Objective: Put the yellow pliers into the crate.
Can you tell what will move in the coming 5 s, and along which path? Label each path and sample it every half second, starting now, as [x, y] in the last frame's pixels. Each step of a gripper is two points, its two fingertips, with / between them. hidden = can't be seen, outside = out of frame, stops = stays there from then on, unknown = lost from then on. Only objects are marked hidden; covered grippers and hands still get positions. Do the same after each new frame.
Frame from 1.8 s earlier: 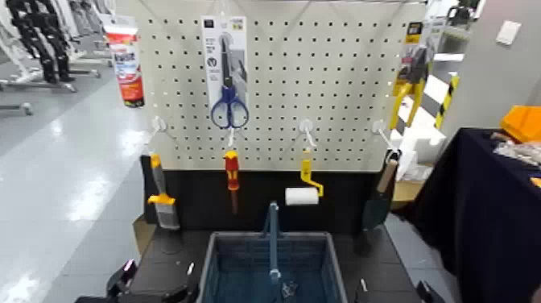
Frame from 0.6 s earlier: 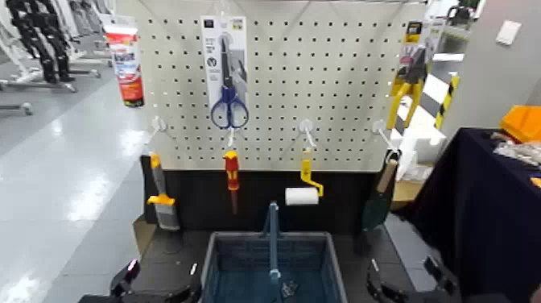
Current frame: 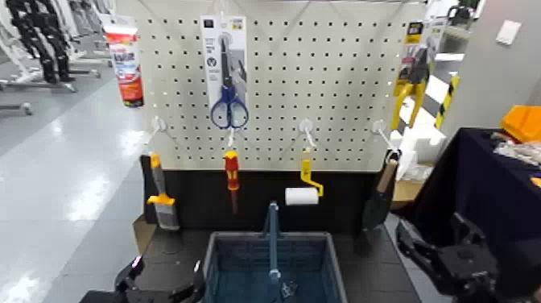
yellow pliers on packaging card: [413, 72] [411, 72] [411, 72] [411, 72] [412, 72] [412, 72] [411, 72] [409, 70] [404, 64] [399, 58] [402, 52]
robot's left gripper: [143, 263]/[200, 267] [146, 260]/[203, 265] [147, 259]/[204, 264] [149, 257]/[205, 262] [151, 255]/[207, 261] [153, 253]/[209, 259] stops
robot's right gripper: [400, 229]/[453, 219] [414, 193]/[465, 181] [418, 157]/[466, 141] [424, 126]/[469, 106] [419, 107]/[459, 83] [410, 93]/[446, 67] [403, 89]/[433, 62] [394, 85]/[416, 62] [392, 73]/[401, 64] [395, 66]/[398, 63] [398, 61]/[401, 58]

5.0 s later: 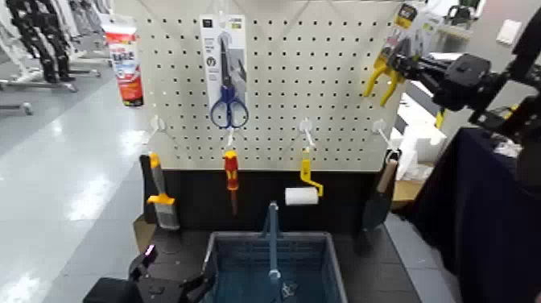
yellow pliers on packaging card: [402, 52] [410, 33] [414, 25] [414, 70] [414, 115] [414, 159] [372, 204] [341, 231] [319, 243] [315, 254] [314, 265]
robot's right gripper: [398, 61]/[401, 58] [411, 38]/[414, 35] [417, 29]/[420, 26] [437, 45]/[440, 41] [442, 105]/[445, 102] [411, 167]/[413, 165] [370, 212]/[372, 210] [339, 238]/[341, 236] [318, 248]/[320, 246] [308, 252]/[310, 250] [307, 259]/[309, 256]

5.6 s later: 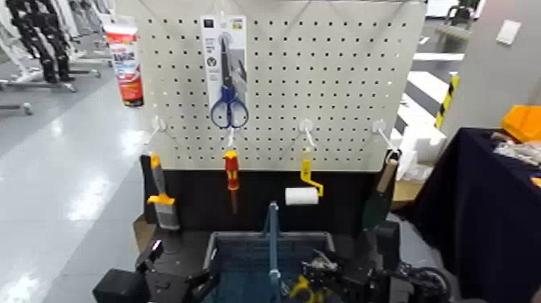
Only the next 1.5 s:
yellow pliers on packaging card: [313, 278] [317, 277] [322, 276] [325, 276]
robot's left gripper: [162, 247]/[217, 255] [162, 248]/[216, 256] [161, 248]/[215, 256] [146, 255]/[203, 259]
robot's right gripper: [305, 269]/[315, 257] [312, 267]/[336, 240] [343, 236]/[385, 215] [370, 268]/[427, 266]

